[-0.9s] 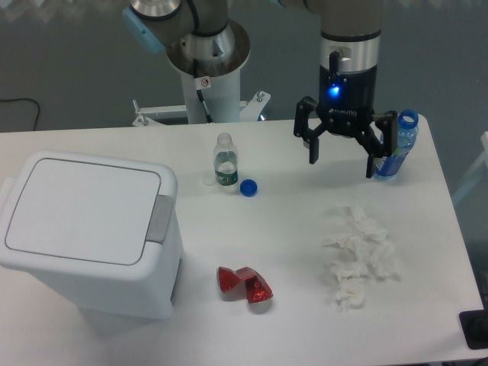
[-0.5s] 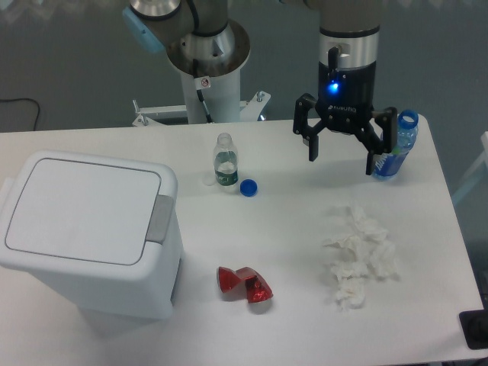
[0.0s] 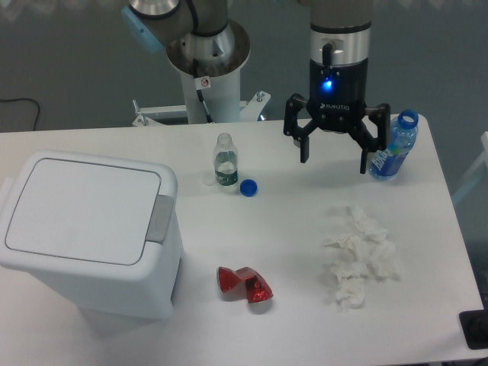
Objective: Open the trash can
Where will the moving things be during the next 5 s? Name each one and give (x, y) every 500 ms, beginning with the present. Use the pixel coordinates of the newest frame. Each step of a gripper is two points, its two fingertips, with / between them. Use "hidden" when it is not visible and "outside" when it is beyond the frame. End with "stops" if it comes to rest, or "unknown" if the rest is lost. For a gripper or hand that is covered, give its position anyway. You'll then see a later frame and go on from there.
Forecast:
white trash can lid: (83, 211) (83, 211) (83, 211) (83, 211) (83, 211) (83, 211) (83, 211) (83, 211) (83, 211) (82, 210) (49, 189)
gripper: (360, 172)/(305, 162) (349, 184)/(289, 177) (308, 194)/(245, 190) (267, 207)/(204, 203) (234, 223)/(173, 215) (224, 232)/(165, 223) (220, 233)/(162, 224) stops

